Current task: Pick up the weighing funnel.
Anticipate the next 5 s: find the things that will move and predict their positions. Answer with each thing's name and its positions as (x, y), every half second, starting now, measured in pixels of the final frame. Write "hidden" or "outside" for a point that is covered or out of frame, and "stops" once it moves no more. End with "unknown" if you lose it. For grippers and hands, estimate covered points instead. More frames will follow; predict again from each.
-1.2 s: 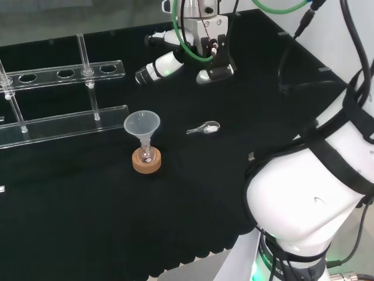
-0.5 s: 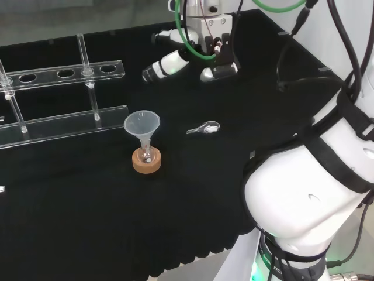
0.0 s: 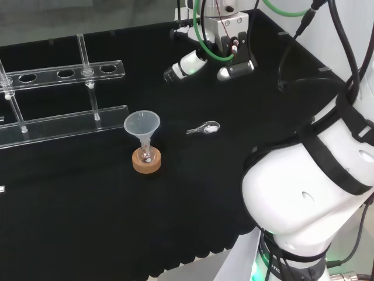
robot's hand: (167, 55) (183, 63) (191, 98) (199, 109) (202, 121) (203, 123) (203, 123) (204, 126) (203, 129) (202, 128) (203, 131)

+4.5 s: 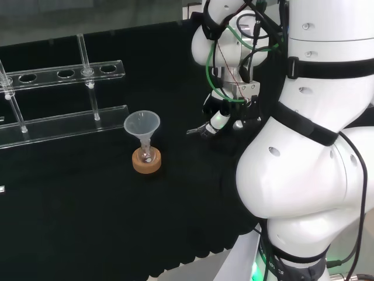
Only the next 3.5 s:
clear glass weighing funnel: (205, 128) (204, 127) (203, 127) (203, 126) (204, 125) (204, 117) (204, 109) (203, 103)
robot's hand: (202, 128) (203, 131) (206, 131) (204, 129) (205, 126) (205, 121) (203, 113) (212, 102)

